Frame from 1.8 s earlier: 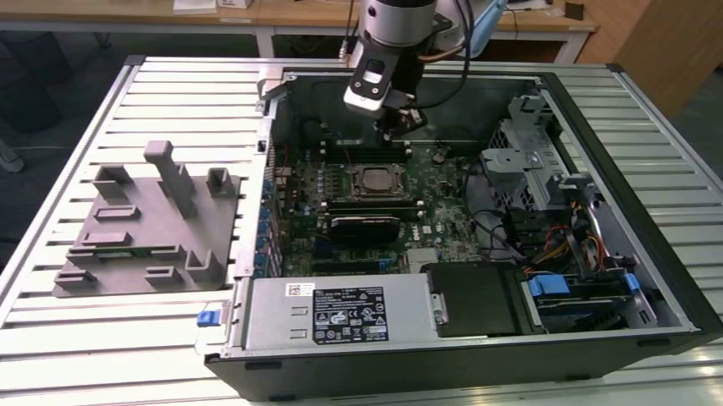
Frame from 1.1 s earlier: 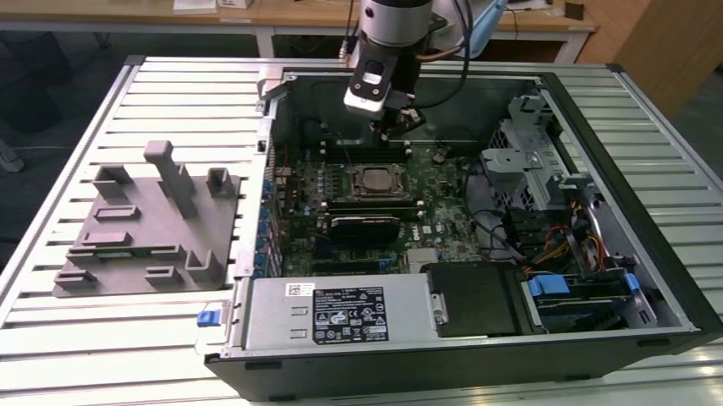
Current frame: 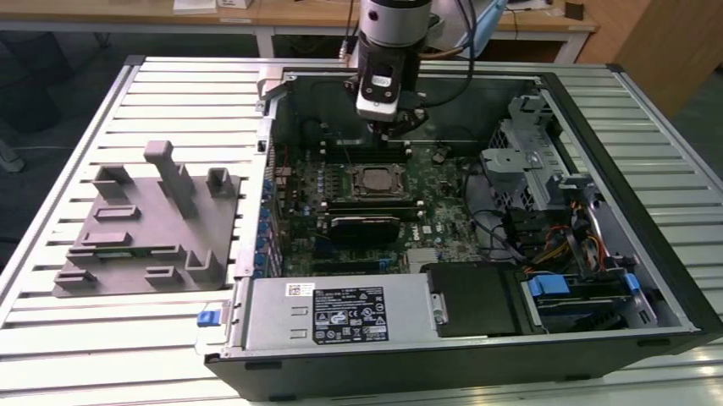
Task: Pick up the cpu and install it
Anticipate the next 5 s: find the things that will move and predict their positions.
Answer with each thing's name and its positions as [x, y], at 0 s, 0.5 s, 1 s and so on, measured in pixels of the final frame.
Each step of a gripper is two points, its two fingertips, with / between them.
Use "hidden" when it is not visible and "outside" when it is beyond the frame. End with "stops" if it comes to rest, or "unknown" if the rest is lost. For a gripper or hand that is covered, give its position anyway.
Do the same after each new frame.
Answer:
gripper: [378, 152]/[378, 152] [378, 152]/[378, 152] [378, 153]/[377, 152] [377, 153]/[377, 153] [377, 153]/[377, 153] [370, 153]/[370, 153] [360, 153]/[360, 153] stops

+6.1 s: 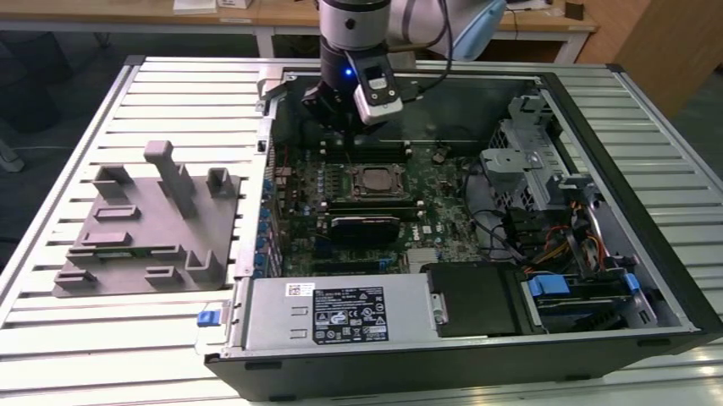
gripper: [348, 154]/[347, 154] [346, 155]/[345, 155] [346, 155]/[345, 155] [345, 156]/[345, 156] [342, 156]/[342, 157] [337, 155]/[337, 155] [335, 152]/[334, 152] [334, 148]/[333, 148] [335, 148]/[334, 148] [340, 148]/[339, 148] [347, 148]/[347, 148]

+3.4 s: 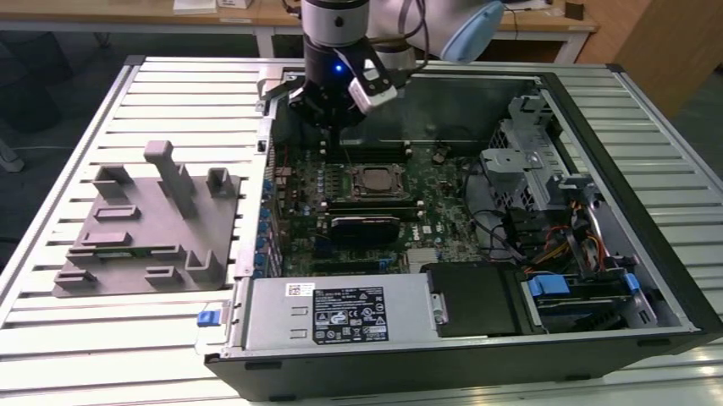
thin metal CPU socket lever: [348, 157] [350, 156] [351, 155] [353, 154] [359, 154] [372, 157] stops
gripper: [334, 149]/[333, 149] [334, 148]/[334, 148] [338, 148]/[338, 148] [345, 148]/[345, 148] [352, 148]/[352, 148] [353, 147]/[352, 147] [353, 146]/[352, 146] [356, 148]/[355, 148] [359, 149]/[359, 149] stops

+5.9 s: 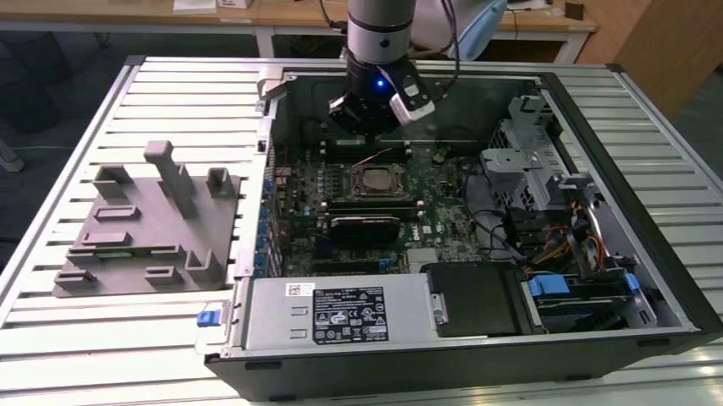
gripper: [367, 153]/[367, 153] [371, 154]/[370, 154] [373, 156]/[372, 156] [375, 156]/[374, 156] [377, 157]/[376, 157] [379, 158]/[379, 158] [381, 159]/[381, 159] stops

